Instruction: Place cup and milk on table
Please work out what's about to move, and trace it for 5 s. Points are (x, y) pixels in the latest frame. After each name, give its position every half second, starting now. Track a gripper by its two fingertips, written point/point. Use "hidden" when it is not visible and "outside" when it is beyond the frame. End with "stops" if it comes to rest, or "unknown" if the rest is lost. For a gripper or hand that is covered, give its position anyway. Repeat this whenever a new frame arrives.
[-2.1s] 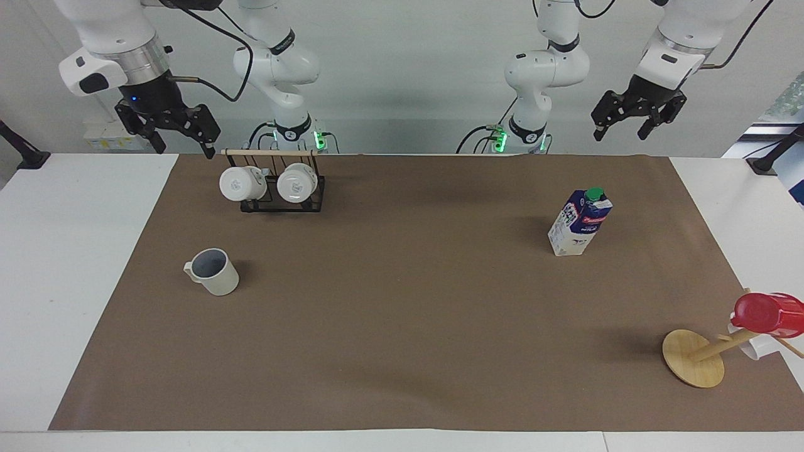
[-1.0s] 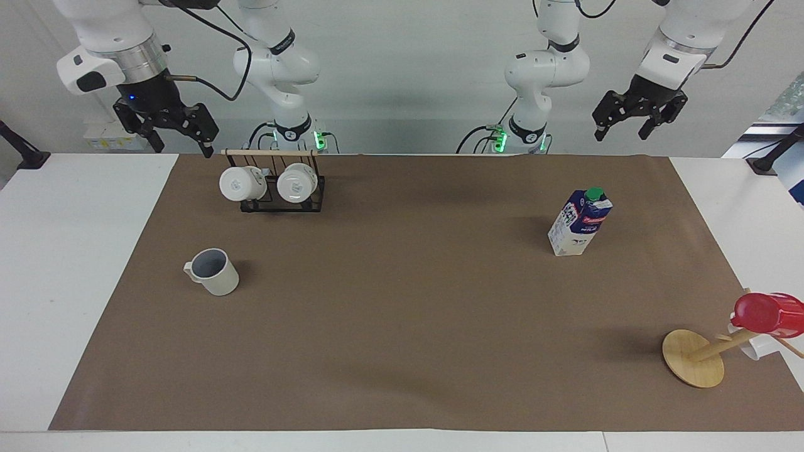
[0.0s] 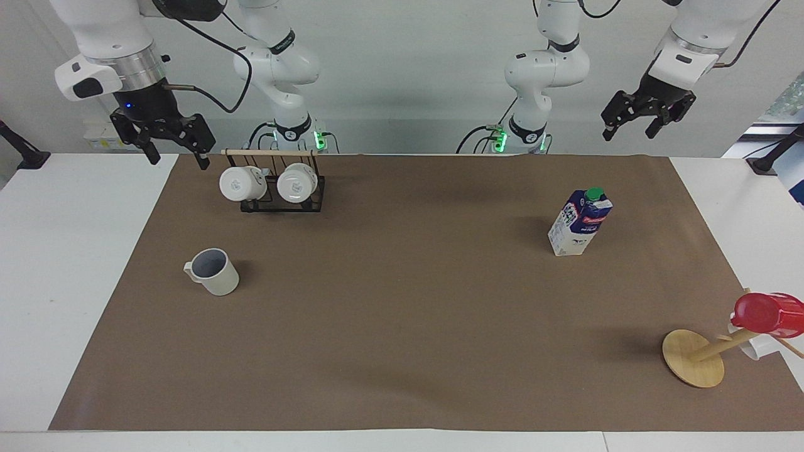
white mug with dark interior: (214, 271) (214, 271) (214, 271) (214, 271) (214, 271) (214, 271) (222, 269) (274, 260) (344, 246) (385, 235) (392, 239)
robot's left gripper: (610, 137)/(649, 135) (610, 137)/(649, 135) (608, 138)/(647, 136) (593, 166)/(629, 163) (585, 186)/(620, 184) (578, 200)/(613, 200) (574, 207)/(608, 208) (578, 209)/(601, 210) (579, 210)/(598, 211) (579, 210)/(597, 211) (574, 211)/(592, 211)
robot's right gripper: (157, 161)/(203, 166) (162, 184)/(207, 189) (175, 230)/(214, 236) (185, 245)/(222, 251) (202, 260)/(238, 265) (219, 266)/(235, 268) (225, 267)/(227, 268) (289, 257)/(290, 257) (371, 239)/(373, 239) (401, 229)/(403, 229) (403, 233)/(409, 233)

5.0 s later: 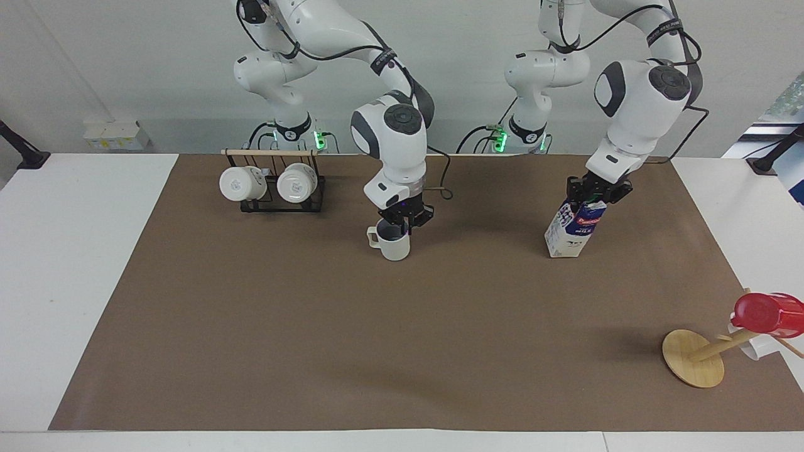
blue and white milk carton: (574, 225) (549, 226) (496, 218) (472, 218) (461, 225) stops
robot's left gripper: (575, 210)/(592, 211) (545, 208)/(562, 208) (492, 199)/(508, 198) (468, 198)/(484, 197) (456, 212)/(472, 211) (453, 212)/(475, 210) (448, 207)/(482, 204) (473, 186)/(512, 185) (540, 169)/(582, 169) (588, 149)/(630, 149) (587, 146)/(629, 147)
robot's right gripper: (404, 233)/(408, 233) (384, 221)/(417, 223) (287, 207)/(328, 211) (222, 199)/(264, 203) (205, 173)/(250, 177) (208, 162)/(254, 165) stops

